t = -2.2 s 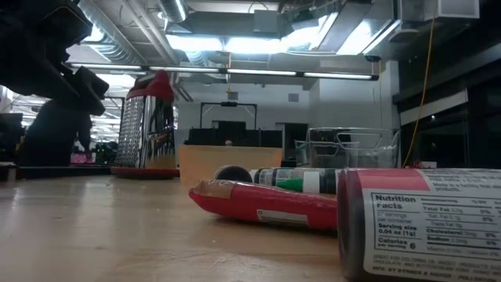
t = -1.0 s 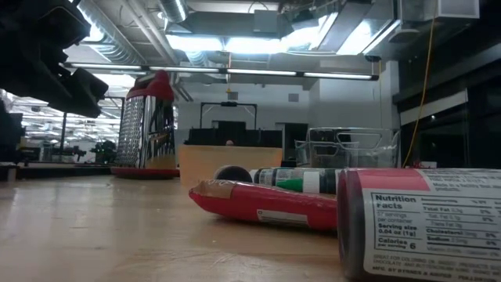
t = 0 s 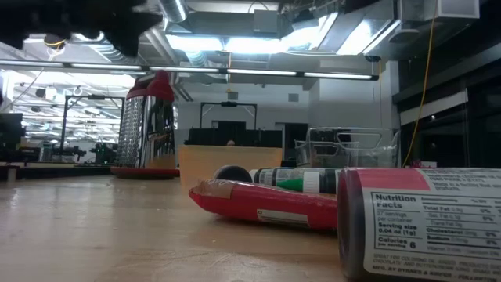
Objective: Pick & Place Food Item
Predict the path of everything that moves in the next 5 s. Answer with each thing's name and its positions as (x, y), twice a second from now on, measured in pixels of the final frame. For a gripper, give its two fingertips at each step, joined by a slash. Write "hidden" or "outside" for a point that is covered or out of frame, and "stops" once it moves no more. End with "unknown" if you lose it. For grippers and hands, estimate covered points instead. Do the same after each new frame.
red snack packet: (280, 206) (280, 206) (280, 206) (280, 206) (281, 205) (289, 203) (293, 201) (310, 125) (257, 82) (237, 97) (231, 123)
purple food coloring bottle: (233, 183) (233, 183) (233, 183) (233, 183) (233, 183) (234, 184) (235, 184) (217, 184) (213, 184) stops
robot's left gripper: (162, 17)/(147, 1) (146, 60)/(124, 49) (172, 62)/(145, 64) (190, 133)/(152, 164) (215, 174)/(174, 216) (252, 180)/(228, 212) (240, 207)/(240, 207) (228, 100)/(228, 100) (200, 49)/(200, 49) (196, 81)/(196, 81) (196, 120)/(196, 120)
robot's right gripper: outside outside/(279, 2) outside outside outside outside outside outside outside stops

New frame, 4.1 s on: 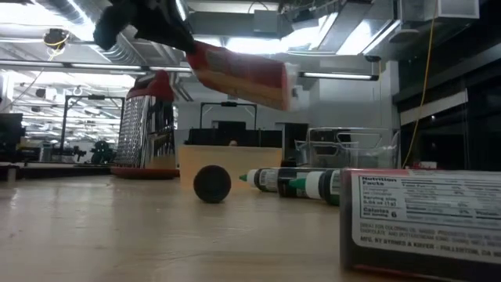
red snack packet: (243, 76) (236, 102) (229, 128) (224, 149) hidden hidden hidden hidden hidden hidden hidden
robot's left gripper: (197, 50)/(197, 50) (196, 89)/(196, 89) (197, 127)/(197, 127) (213, 131)/(213, 132) (236, 117)/(240, 124) (232, 88)/(222, 82) (195, 105)/(167, 120) (213, 100)/(193, 112) (221, 88)/(207, 90) (199, 133)/(173, 152) (224, 169)/(194, 192)

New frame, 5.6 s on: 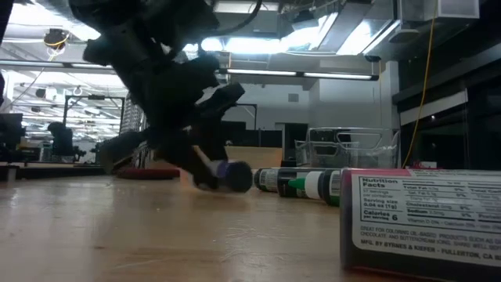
purple food coloring bottle: (223, 176) (228, 149) (239, 116) (272, 31) (291, 68) (310, 105) (329, 143) hidden hidden hidden hidden
robot's left gripper: (228, 178)/(219, 185) (233, 154)/(225, 159) (255, 115)/(250, 120) (282, 20)/(281, 21) (324, 45)/(324, 45) (346, 90)/(347, 91) (334, 104)/(337, 102) (325, 43)/(326, 36) outside (167, 13)/(156, 3) (135, 26)/(119, 15)

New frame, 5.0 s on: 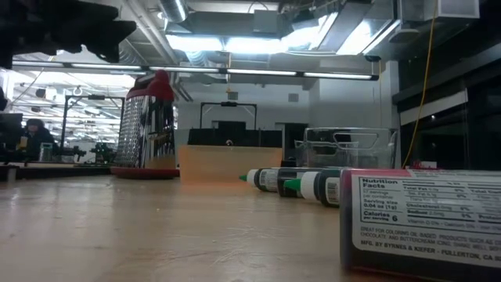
green-capped food coloring bottle: (276, 179) (276, 179) (276, 179) (273, 179) (270, 178) (247, 148) (276, 117) (320, 86) (351, 142) hidden hidden
robot's left gripper: (135, 26)/(119, 15) (129, 28)/(112, 16) (128, 30)/(110, 18) (127, 30)/(109, 18) stops
robot's right gripper: outside (248, 92)/(275, 101) (261, 150)/(286, 151) (265, 174)/(289, 171) (271, 181)/(284, 179) (238, 160)/(249, 161) (262, 77)/(270, 79) (320, 80)/(328, 79) (341, 122)/(359, 116) (319, 120)/(342, 116) (256, 83)/(279, 98)

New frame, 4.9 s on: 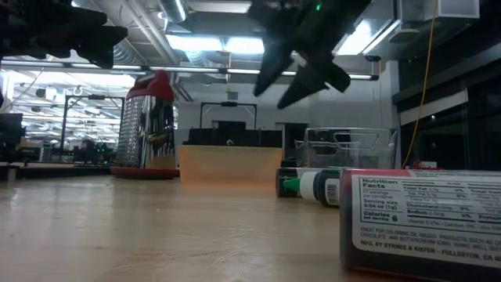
black-capped food coloring bottle: (315, 183) (315, 183) (316, 183) (317, 183) (316, 183) (319, 183) (317, 171) (286, 114) (283, 77) (320, 91) (326, 110)
robot's right gripper: (258, 89)/(281, 102) (287, 127)/(307, 135) (294, 163)/(313, 164) (299, 165)/(317, 166) (303, 165)/(314, 165) (311, 182)/(326, 183) (311, 190)/(321, 190) (256, 127)/(267, 130) (264, 73)/(274, 74) (307, 92)/(316, 87) (315, 115)/(327, 109)

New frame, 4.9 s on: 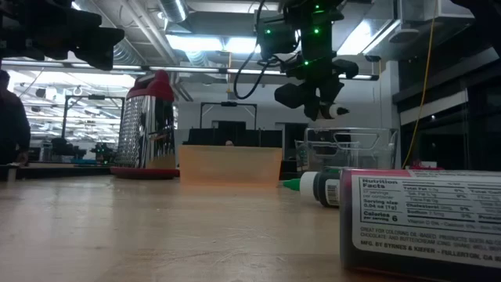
green-capped food coloring bottle: (333, 188) (333, 188) (333, 188) (333, 188) (333, 188) (334, 188) (332, 188) (318, 139) (324, 49) (349, 98) hidden
robot's right gripper: (316, 114)/(326, 109) (311, 116)/(329, 107) (266, 93)/(288, 95) (265, 91)/(295, 103) (291, 143)/(318, 144) (311, 174)/(337, 171) (307, 193)/(324, 192) (276, 135)/(293, 139) (298, 41)/(311, 45) (331, 94)/(342, 92) (322, 115)/(343, 112)

